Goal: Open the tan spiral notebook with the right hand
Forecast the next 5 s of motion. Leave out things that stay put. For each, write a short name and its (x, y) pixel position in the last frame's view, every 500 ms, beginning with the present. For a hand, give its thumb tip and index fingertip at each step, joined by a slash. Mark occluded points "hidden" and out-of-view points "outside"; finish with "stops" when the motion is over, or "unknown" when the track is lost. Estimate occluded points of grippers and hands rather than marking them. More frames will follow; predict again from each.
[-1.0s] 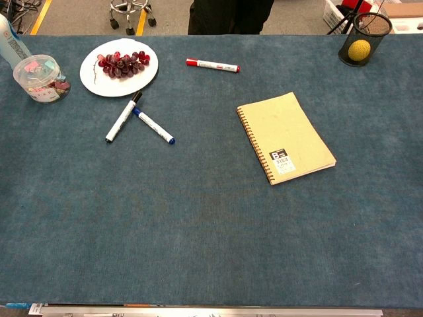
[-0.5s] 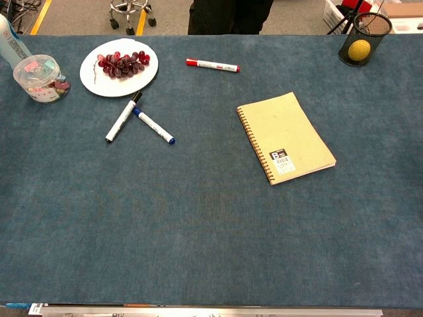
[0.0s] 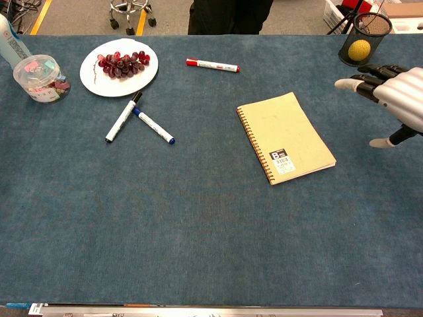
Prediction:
tan spiral notebook: (285, 137) (285, 137) (279, 138) (257, 141) (257, 141) (257, 141) (257, 141) (252, 140) (241, 135) (234, 135) (243, 135)
white five-fingered robot hand: (371, 143)/(336, 84) (340, 149)/(305, 98) (323, 157)/(284, 110) (288, 172)/(245, 125) (305, 154)/(265, 110) (292, 152)/(262, 121) (290, 152)/(262, 124) (285, 148)/(259, 124) (274, 141)/(255, 124) (264, 131)/(256, 127) (274, 126)/(266, 123)

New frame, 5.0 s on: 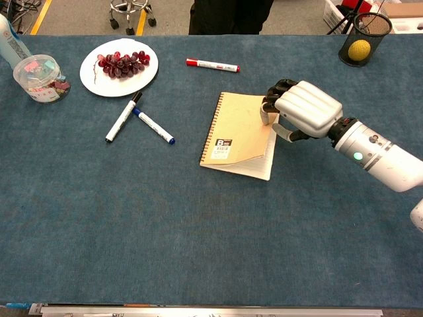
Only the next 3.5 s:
tan spiral notebook: (243, 135) (299, 137) (303, 143) (290, 144) (284, 146) stops
white five-fingered robot hand: (274, 126)/(266, 123) (330, 118)/(320, 115) (299, 104)/(289, 103) (257, 108)/(237, 96) (255, 115)/(223, 76) (315, 100)/(293, 61) (386, 93)/(379, 75) outside

